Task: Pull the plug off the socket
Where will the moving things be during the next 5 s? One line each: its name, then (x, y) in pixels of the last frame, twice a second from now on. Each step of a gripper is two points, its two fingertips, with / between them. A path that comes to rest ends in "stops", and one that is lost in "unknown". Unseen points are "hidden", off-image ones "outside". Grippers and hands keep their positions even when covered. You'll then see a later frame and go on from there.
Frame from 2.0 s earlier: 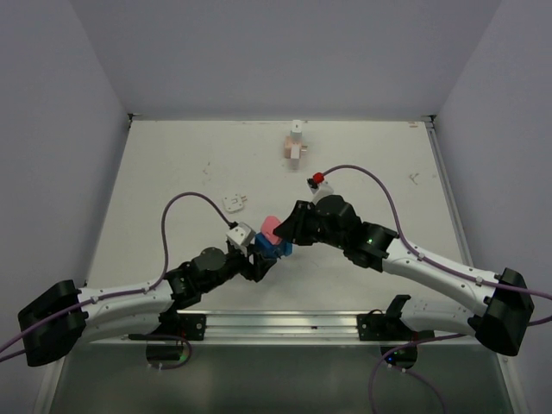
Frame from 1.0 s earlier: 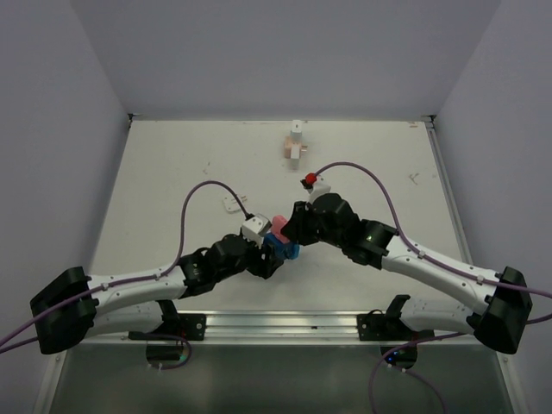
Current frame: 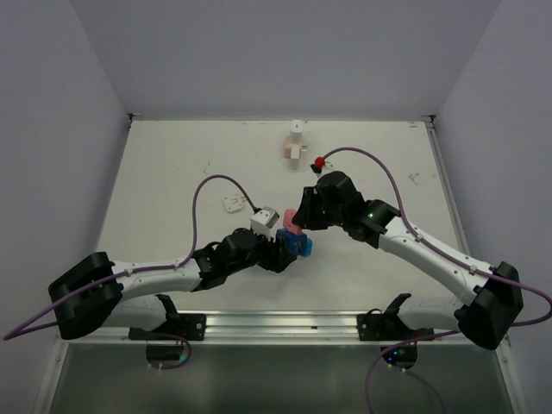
dark blue cube socket: (292, 242) (288, 243) (286, 238) (284, 242) (281, 245) (280, 244) (281, 245) (276, 260) (251, 234) (238, 232) (240, 232)
pink flat plug: (292, 221) (290, 222) (290, 217) (288, 222) (285, 224) (283, 224) (285, 216) (295, 176) (279, 206) (257, 213) (258, 215)
light blue flat plug: (306, 248) (304, 248) (301, 244) (299, 247) (297, 249) (296, 249) (297, 249) (288, 265) (268, 237) (255, 232) (257, 232)
robot's left gripper: (281, 250)/(295, 258) (278, 249)/(292, 257) (273, 252)/(294, 264) (269, 243)/(291, 257) (271, 243)/(291, 257) (276, 247)/(290, 257) (280, 248)/(293, 256) (270, 267)/(283, 275) (251, 239)/(266, 245) (236, 238)/(252, 242) (237, 238)/(253, 242)
robot's right gripper: (295, 218)/(300, 217) (293, 219)/(297, 219) (293, 216)/(297, 216) (291, 221)/(295, 220) (287, 225)/(292, 224) (286, 225)/(290, 224) (286, 216)/(291, 215) (297, 166)/(302, 166) (281, 207)/(285, 207) (258, 211)/(262, 212) (267, 217)/(287, 217)

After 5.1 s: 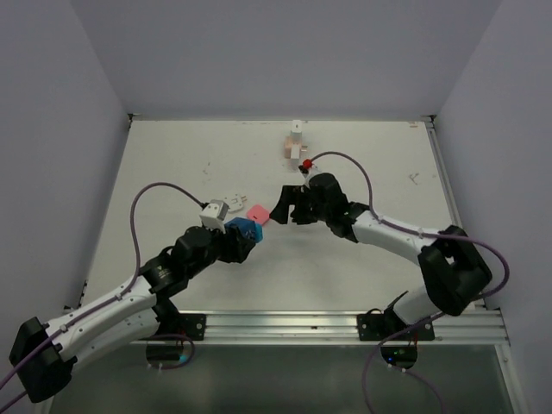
dark blue cube socket: (241, 232) (251, 222) (256, 218) (259, 218) (257, 226) (254, 229) (255, 229) (260, 230) (263, 231) (266, 221) (263, 218)
light blue flat plug: (257, 232) (266, 223) (271, 219) (273, 220) (274, 221) (273, 221) (275, 221) (281, 223) (287, 224) (289, 214) (294, 204)
robot's left gripper: (238, 238)/(254, 242) (248, 226)/(264, 228) (253, 228)/(268, 229) (255, 228)/(270, 230) (254, 233)/(268, 236) (252, 237)/(266, 243) (254, 235)/(267, 244) (259, 232)/(271, 245) (264, 231)/(274, 247) (267, 219)/(277, 237) (266, 214)/(276, 233)
robot's right gripper: (270, 216)/(290, 214) (276, 238)/(295, 230) (273, 240)/(291, 232) (271, 236)/(289, 228) (278, 230)/(296, 223) (282, 230)/(300, 223) (291, 219)/(311, 222) (288, 213)/(305, 222) (286, 215)/(296, 223) (287, 211)/(291, 215) (288, 205)/(289, 208)

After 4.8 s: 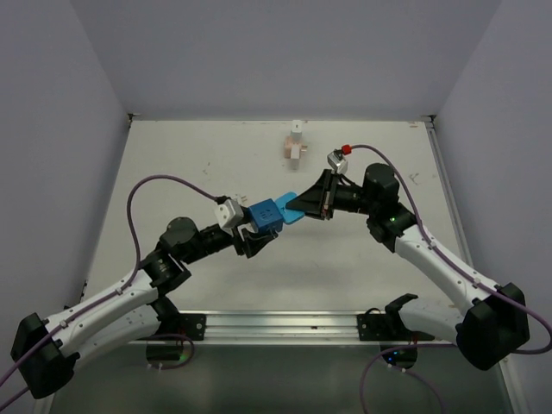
dark blue cube socket: (266, 217) (259, 218) (251, 216) (238, 218) (219, 214) hidden hidden (208, 196) stops
light blue flat plug: (290, 208) (302, 199) (311, 196) (299, 212) (286, 215) stops
robot's left gripper: (267, 214)/(277, 233) (261, 214)/(272, 234) (251, 216)/(264, 230) (233, 220)/(250, 226) (210, 225)/(228, 224) (201, 216)/(218, 212) (203, 201)/(219, 197) (201, 205)/(220, 202) (188, 180)/(217, 178) (168, 195)/(199, 192) (169, 194)/(200, 191)
robot's right gripper: (287, 205)/(288, 207) (294, 205)/(295, 208) (310, 194)/(311, 196) (303, 213)/(305, 215) (278, 213)/(282, 214) (281, 207)/(297, 209) (307, 206)/(327, 206) (318, 219)/(341, 218) (313, 202)/(337, 202) (296, 163)/(319, 164) (285, 156)/(306, 157)

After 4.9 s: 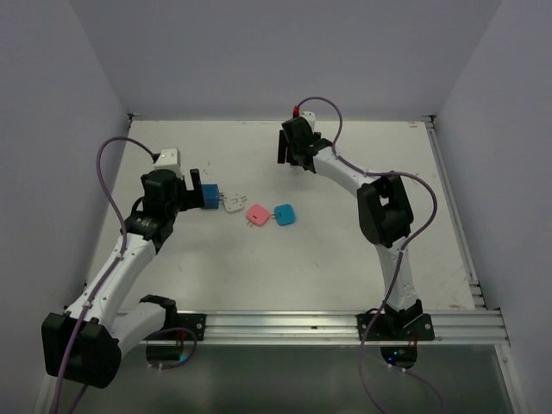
peach cube socket: hidden hidden hidden hidden (314, 224) (307, 231) (300, 239) (296, 242) stops
small white charger plug: hidden hidden hidden hidden (327, 231) (321, 238) (316, 245) (313, 249) stops
large white charger plug: hidden hidden hidden hidden (321, 203) (314, 210) (307, 218) (303, 221) stops
teal charger plug: hidden hidden hidden hidden (307, 211) (300, 218) (292, 225) (287, 228) stops
robot's left gripper: (169, 194)/(199, 191) (170, 194)/(201, 192) (173, 194)/(203, 192) (192, 195)/(220, 193) (233, 227)/(253, 220) (260, 241)/(279, 232) (278, 251)/(296, 239) (286, 248)/(300, 237) (290, 245)/(300, 235) (284, 239)/(293, 229) (283, 239)/(293, 230)
robot's right gripper: (286, 157)/(307, 158) (288, 160)/(302, 160) (303, 172)/(311, 171) (319, 203)/(327, 201) (325, 240)/(333, 238) (318, 253)/(325, 250) (312, 256)/(319, 253) (309, 257)/(316, 255) stops

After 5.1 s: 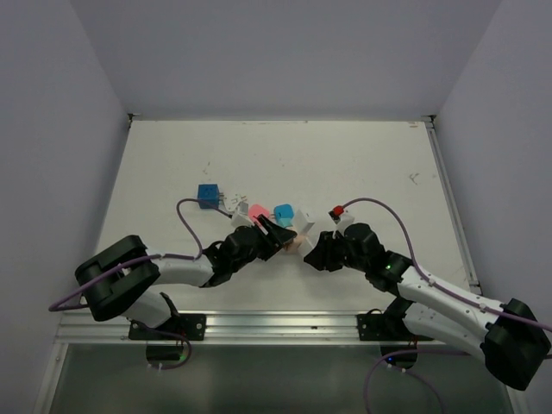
peach cube socket: (294, 241) (298, 246) (298, 248) (298, 249) (296, 249) (296, 249) (296, 244) (295, 230) (260, 198) (249, 184) (236, 204)
small white charger plug: (309, 250) (313, 254) (313, 257) (313, 258) (312, 257) (312, 257) (312, 255) (312, 246) (319, 264) (319, 263) (303, 242)
large white charger plug: (304, 221) (310, 228) (310, 231) (310, 231) (310, 231) (310, 231) (310, 227) (309, 215) (273, 182) (264, 171) (258, 195)
teal charger plug: (285, 225) (293, 230) (293, 234) (293, 234) (291, 233) (291, 233) (291, 228) (289, 214) (250, 183) (239, 169) (233, 183)
robot's left gripper: (283, 240)/(293, 231) (288, 243)/(299, 235) (290, 248)/(300, 239) (287, 252)/(301, 240) (289, 256)/(302, 244) (298, 252)/(308, 244) (295, 249)/(306, 241) (294, 233)/(306, 228) (258, 199)/(272, 192) (250, 187)/(266, 182) (236, 204)/(254, 208)
robot's right gripper: (306, 259)/(312, 257) (309, 264)/(316, 264) (309, 267)/(316, 267) (309, 267)/(315, 267) (307, 267)/(314, 267) (308, 267)/(315, 266) (308, 266)/(315, 265) (309, 257)/(315, 255) (316, 277)/(323, 275) (315, 275)/(322, 274) (301, 247)/(308, 249)

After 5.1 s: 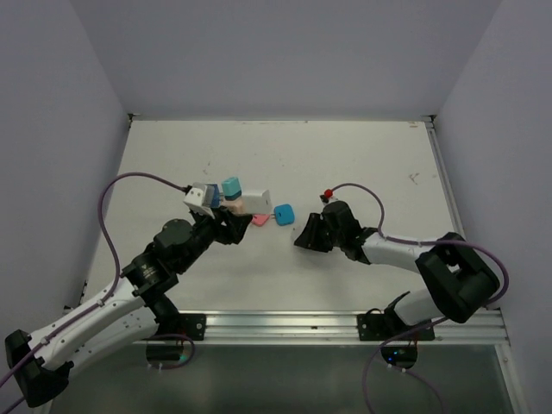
peach cube socket: (232, 210) (235, 221) (242, 227) (245, 229) (245, 228) (246, 226) (253, 222) (257, 219) (246, 215) (223, 212) (220, 213)
large white charger plug: (256, 202) (258, 219) (265, 227) (267, 230) (267, 230) (268, 228) (274, 225) (278, 223) (268, 216) (246, 210) (243, 212)
teal charger plug: (231, 188) (234, 202) (244, 207) (247, 210) (248, 209) (248, 207) (256, 203) (260, 201) (248, 197) (224, 193) (221, 192)
robot's left gripper: (233, 209)/(250, 215) (232, 222)/(249, 231) (238, 227)/(254, 237) (240, 229)/(256, 239) (241, 229)/(256, 239) (239, 226)/(255, 235) (244, 222)/(260, 231) (247, 221)/(263, 229) (251, 220)/(267, 227) (200, 222)/(220, 224) (229, 220)/(246, 229)
robot's right gripper: (296, 243)/(303, 244) (292, 240)/(310, 238) (289, 231)/(303, 222) (271, 240)/(285, 232) (265, 234)/(271, 231) (267, 232)/(274, 228) (275, 230)/(283, 226) (281, 228)/(287, 224) (286, 226)/(293, 222) (320, 231)/(320, 231) (304, 223)/(317, 218)

